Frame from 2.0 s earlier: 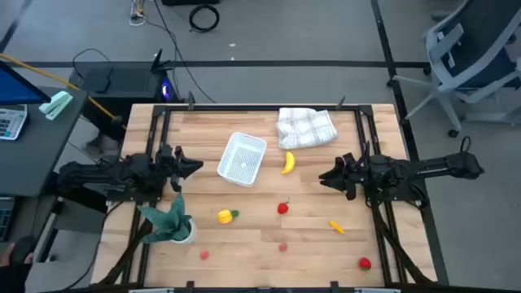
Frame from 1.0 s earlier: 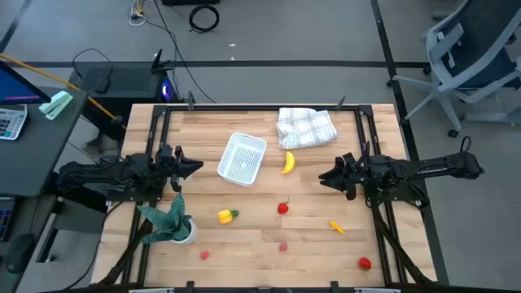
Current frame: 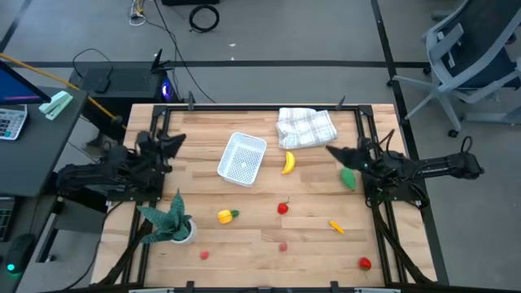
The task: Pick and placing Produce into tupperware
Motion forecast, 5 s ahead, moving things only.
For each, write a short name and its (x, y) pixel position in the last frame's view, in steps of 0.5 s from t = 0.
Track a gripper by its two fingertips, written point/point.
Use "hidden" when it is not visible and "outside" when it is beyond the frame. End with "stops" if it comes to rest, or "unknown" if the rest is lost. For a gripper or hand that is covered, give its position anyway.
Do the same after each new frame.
green toy vegetable: (348, 178) (348, 178) (348, 178) (348, 178) (348, 178) (348, 178) (348, 178) (348, 179) (348, 180) (310, 152) (273, 124)
robot's left gripper: (185, 135)/(185, 135) (160, 116)/(161, 117) (146, 107)/(149, 112) (156, 112)/(155, 116) (160, 117)/(160, 119) (163, 119)/(163, 121) (166, 122)/(166, 124) stops
robot's right gripper: (326, 145)/(325, 145) (331, 138)/(328, 138) (341, 106)/(342, 98) (321, 126)/(329, 117) (328, 166)/(342, 159) (352, 183)/(366, 178) (344, 179)/(357, 175) (341, 178)/(354, 172) (340, 183)/(353, 178) (329, 179)/(339, 176) (264, 129)/(271, 126)

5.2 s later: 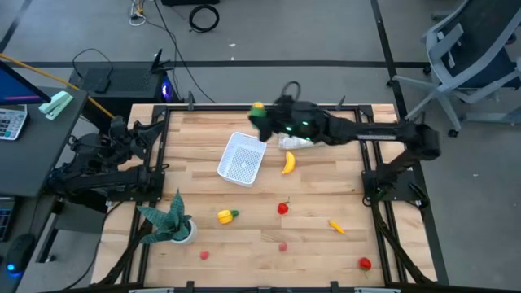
green toy vegetable: (258, 112) hidden hidden (237, 161) stops
yellow toy banana half: (289, 163) (289, 163) (289, 163) (289, 163) (289, 163) (289, 163) (289, 163) (289, 163) (289, 163) (286, 170) (282, 184)
yellow toy banana half: (289, 163) (289, 163) (289, 163) (289, 163) (289, 163) (289, 163) (289, 163) (289, 163) (289, 163) (285, 163) (277, 163)
robot's right gripper: (246, 117)/(253, 113) (234, 147)/(243, 141) (236, 163)/(243, 156) (237, 165)/(244, 155) (237, 156)/(245, 146) (274, 154)/(286, 148) (291, 166)/(304, 163) (284, 164)/(297, 163) (284, 163)/(297, 162) (279, 162)/(288, 161) (272, 153)/(276, 153)

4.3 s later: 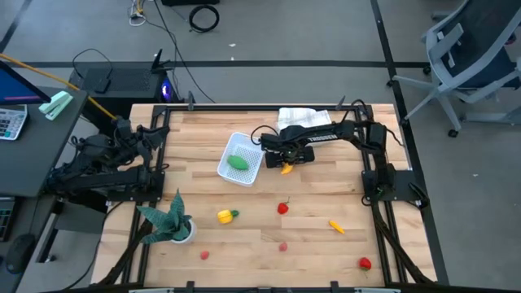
yellow toy banana half: (288, 164) (284, 178) (279, 193) stops
yellow toy banana half: (288, 164) (280, 163) (272, 162) (270, 162) (270, 162) (270, 161) (268, 160) (267, 159) (268, 161) stops
robot's right gripper: (282, 165)/(294, 164) (274, 158)/(277, 158) (275, 142)/(275, 142) (275, 145)/(277, 144) (279, 147)/(287, 147) (268, 162)/(278, 161) (265, 163)/(274, 162) (266, 157)/(275, 156) (267, 162)/(272, 161) (274, 162)/(275, 161) (271, 162)/(276, 160)

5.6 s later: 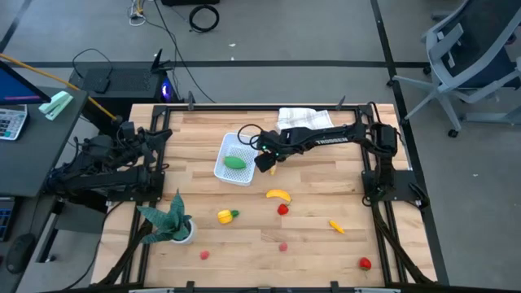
yellow toy banana half: (272, 164) (272, 164) (270, 164) (268, 165) (268, 165) (257, 154) (236, 141) (231, 142) (233, 144) stops
robot's right gripper: (267, 161)/(275, 156) (268, 162)/(276, 157) (267, 164)/(275, 158) (267, 168)/(275, 163) (268, 167)/(273, 163) (266, 160)/(271, 157) (235, 148)/(239, 145) (227, 147)/(231, 142) (234, 154)/(237, 149) (235, 155)/(239, 147) (231, 151)/(238, 144)

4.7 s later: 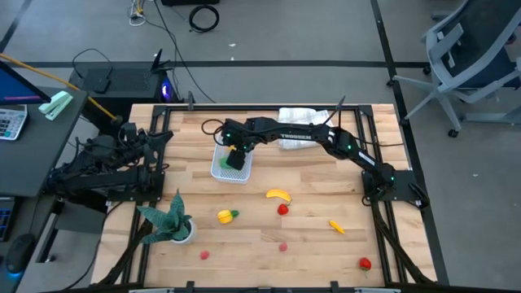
yellow toy banana half: (278, 195) (278, 195) (278, 195) (278, 195) (278, 195) (278, 195) (275, 195) (264, 181) (248, 149) (233, 130) (224, 145)
robot's right gripper: (234, 155)/(239, 146) (239, 153)/(244, 145) (274, 175)/(278, 165) (282, 192)/(288, 184) (283, 196)/(287, 188) (284, 198)/(289, 191) (283, 196)/(283, 195) (271, 186)/(271, 186) (256, 142)/(257, 142) (236, 134)/(236, 134) (232, 142)/(232, 142)

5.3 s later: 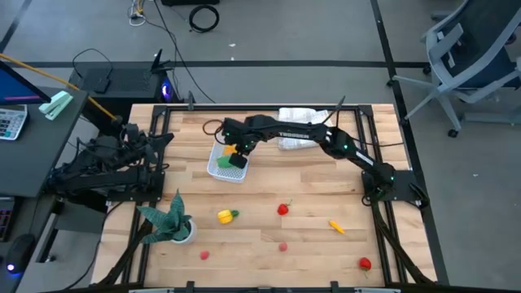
robot's left gripper: (174, 135)/(175, 135) (174, 134)/(175, 135) (174, 134)/(175, 135) (177, 141)/(176, 142) (181, 136)/(178, 139) (209, 151)/(210, 156) (226, 200)/(228, 208) (228, 217)/(230, 227) (226, 209)/(229, 222) stops
robot's right gripper: (241, 150)/(241, 150) (240, 151)/(240, 151) (235, 150)/(238, 146) (240, 168)/(243, 163) (254, 168)/(256, 161) (264, 156)/(267, 149) (276, 163)/(279, 155) stops

